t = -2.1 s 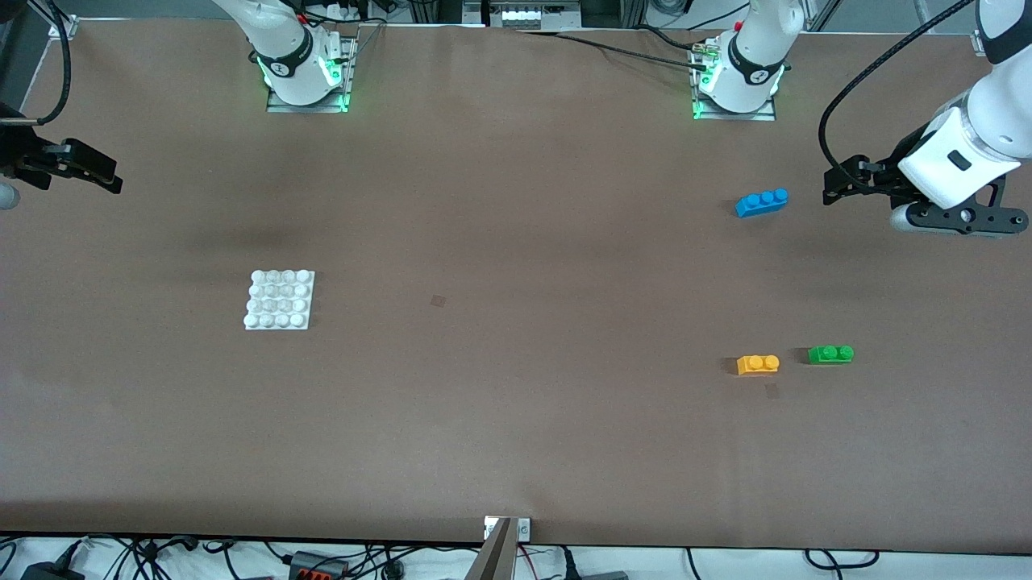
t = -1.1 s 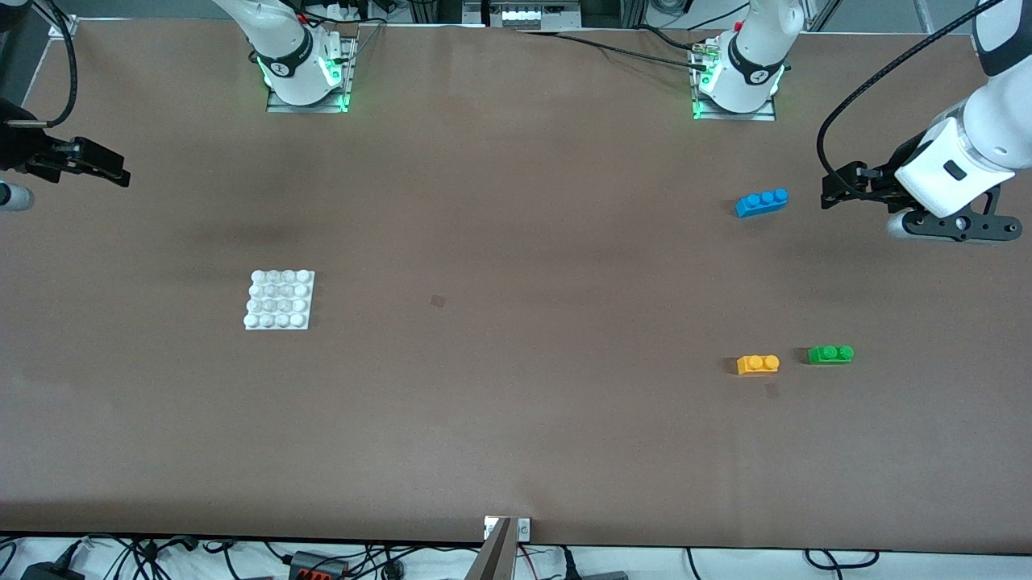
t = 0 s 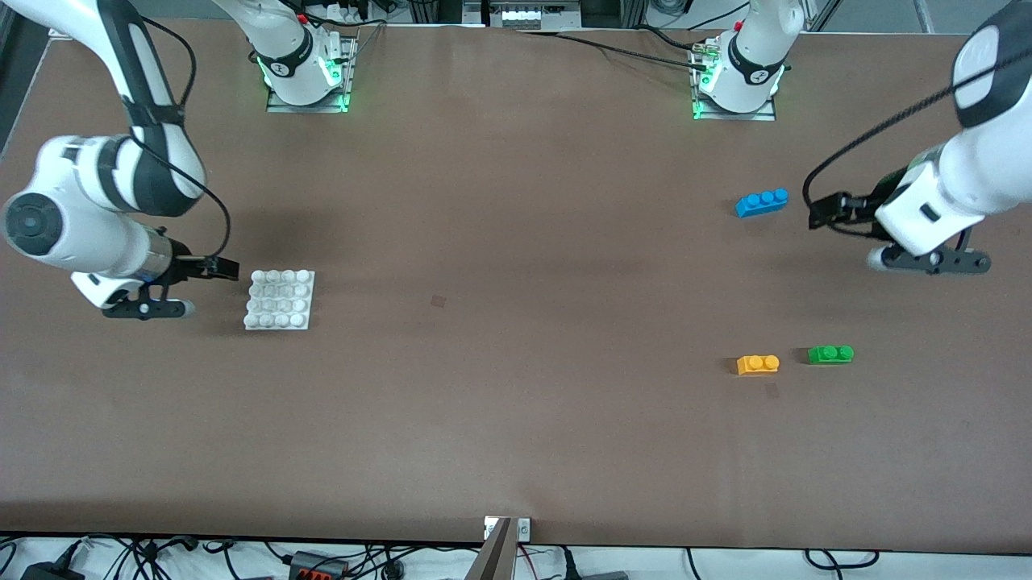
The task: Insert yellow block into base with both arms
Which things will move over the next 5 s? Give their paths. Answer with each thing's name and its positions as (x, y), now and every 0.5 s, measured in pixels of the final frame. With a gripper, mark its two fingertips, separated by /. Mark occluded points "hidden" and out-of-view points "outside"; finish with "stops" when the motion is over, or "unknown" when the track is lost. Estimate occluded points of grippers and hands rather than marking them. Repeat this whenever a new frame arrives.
white studded base: (279, 300) (279, 300) (279, 300) (279, 300) (279, 300) (300, 298) (358, 296) (425, 294) (493, 292) (528, 290) (551, 287)
yellow block: (758, 364) (758, 364) (758, 364) (758, 364) (758, 364) (757, 365) (756, 366) (755, 366) (755, 366) (736, 356) (711, 341)
robot's left gripper: (812, 223)/(870, 227) (766, 323)/(816, 327) (754, 364)/(799, 367) (754, 369)/(799, 373) (746, 368)/(791, 372) (742, 365)/(785, 369) (739, 363)/(782, 367) (740, 362)/(776, 366) (743, 363)/(773, 366) (737, 361)/(768, 365) (700, 336)/(732, 344)
robot's right gripper: (186, 275)/(232, 275) (222, 293)/(263, 293) (232, 293)/(272, 294) (242, 295)/(281, 295) (247, 295)/(280, 295) (259, 296)/(290, 295) (313, 298)/(344, 295) (390, 305)/(421, 302) (462, 292)/(494, 288) (518, 285)/(551, 282) (488, 292)/(531, 287)

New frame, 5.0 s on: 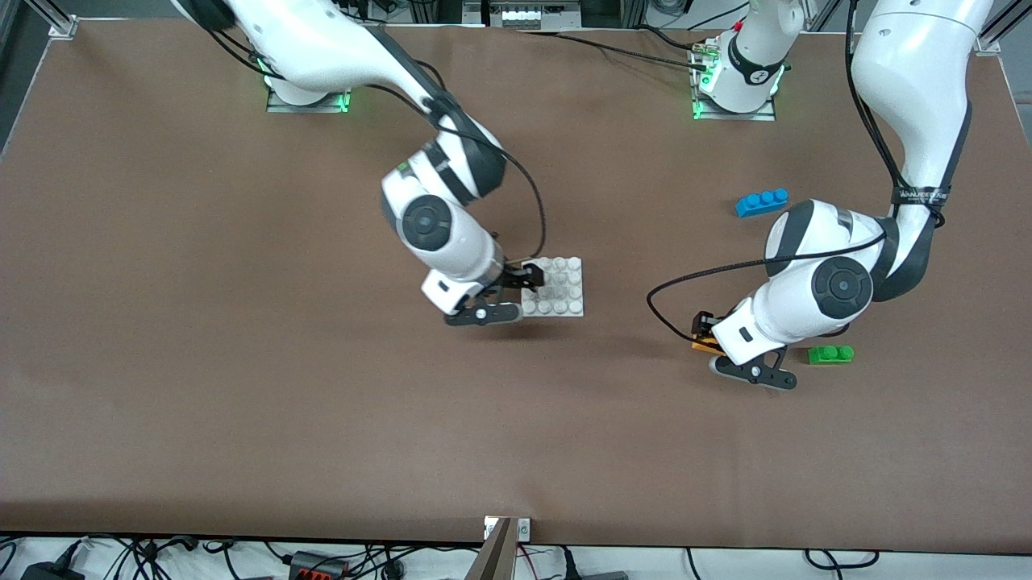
yellow block: (709, 340) hidden (564, 275) (556, 272) stops
robot's left gripper: (699, 335)/(731, 343) (635, 309)/(667, 317) (548, 272)/(579, 278) (544, 278)/(574, 282) (541, 274)/(571, 275) stops
robot's right gripper: (483, 291)/(528, 286) (286, 263)/(341, 254) (92, 199)/(158, 193) (53, 177)/(115, 179) (55, 188)/(116, 189) (63, 188)/(123, 188) (68, 184)/(127, 183) (88, 186)/(148, 183) stops

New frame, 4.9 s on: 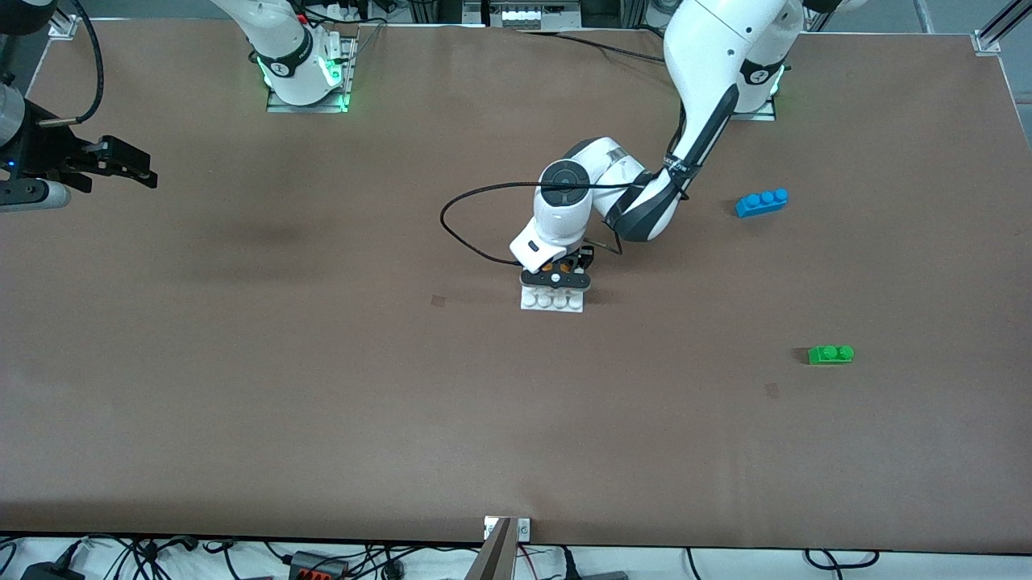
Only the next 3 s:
robot's left gripper: (538, 267)/(567, 269) (539, 272)/(577, 274) (607, 301)/(655, 295) (756, 330)/(807, 322) (840, 243)/(900, 235) (821, 228)/(881, 223) (820, 230)/(879, 225)
robot's right gripper: (92, 186)/(152, 182) (92, 186)/(152, 182) (92, 186)/(152, 182) (91, 186)/(150, 182) (89, 186)/(149, 182) (75, 193)/(136, 190) (69, 198)/(132, 195)

